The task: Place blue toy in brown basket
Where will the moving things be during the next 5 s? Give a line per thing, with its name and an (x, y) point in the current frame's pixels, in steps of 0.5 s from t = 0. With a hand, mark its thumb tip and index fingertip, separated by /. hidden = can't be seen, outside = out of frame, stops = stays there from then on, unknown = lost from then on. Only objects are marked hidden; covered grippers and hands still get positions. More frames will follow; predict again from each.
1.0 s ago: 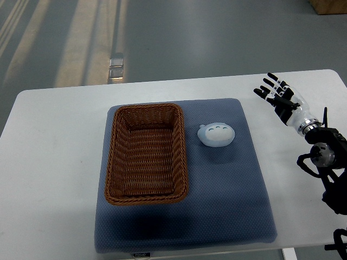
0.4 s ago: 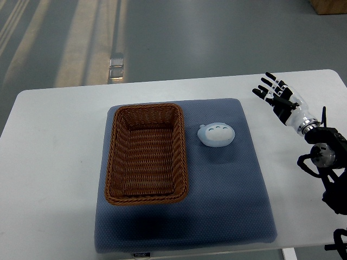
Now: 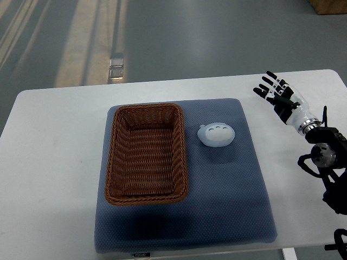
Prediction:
light blue plush toy: (216, 135) (216, 135) (216, 135) (216, 135) (216, 135) (216, 135) (216, 135) (217, 137) (217, 96) (161, 118) (145, 133)
black and white robot hand: (267, 99)/(268, 73) (269, 97)/(270, 71) (272, 96)/(272, 68) (252, 100)/(256, 67) (232, 132)/(224, 94) (224, 143)/(211, 109) (218, 147)/(203, 119) (214, 141)/(208, 125) (213, 99)/(208, 84) (158, 121)/(150, 103) (152, 125)/(142, 103)

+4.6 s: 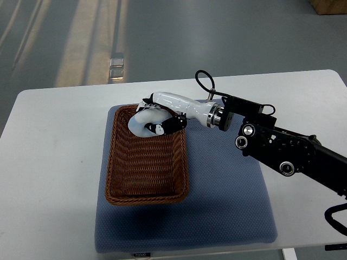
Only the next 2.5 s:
light blue plush toy: (149, 122) (144, 136) (139, 150) (137, 155) stops
black and white robot hand: (146, 126)/(138, 108) (154, 124)/(144, 101) (162, 122)/(149, 95) (187, 112)/(183, 85) (225, 95)/(236, 73) (237, 90)/(252, 70)

